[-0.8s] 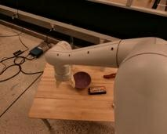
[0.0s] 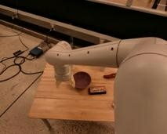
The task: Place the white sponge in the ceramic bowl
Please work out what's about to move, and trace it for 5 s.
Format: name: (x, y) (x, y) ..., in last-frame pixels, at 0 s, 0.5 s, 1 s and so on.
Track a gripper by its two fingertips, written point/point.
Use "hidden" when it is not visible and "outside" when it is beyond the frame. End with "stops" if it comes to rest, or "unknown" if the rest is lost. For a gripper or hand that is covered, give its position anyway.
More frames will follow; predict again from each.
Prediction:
robot's right gripper: (59, 89)/(75, 87) (59, 89)/(75, 87) (59, 89)/(75, 87) (59, 89)/(75, 87) (67, 86)/(83, 87) (82, 88)/(97, 93) (94, 92)/(108, 99) (102, 94)/(116, 102) (109, 97)/(122, 107) (113, 101)/(126, 111) (115, 100)/(127, 110)

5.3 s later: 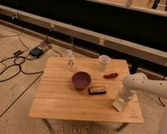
white sponge: (120, 104) (118, 101) (111, 90) (100, 83) (90, 79) (85, 78) (83, 79) (81, 79) (81, 80) stops
robot's right gripper: (117, 101)/(124, 107) (119, 99)/(120, 100) (111, 89)/(112, 89) (98, 81)/(100, 81) (89, 77)/(90, 78) (84, 76)/(85, 77) (79, 77)/(87, 79) (74, 77)/(89, 81) (74, 78)/(90, 81) (75, 76)/(91, 80) (78, 75)/(94, 78)

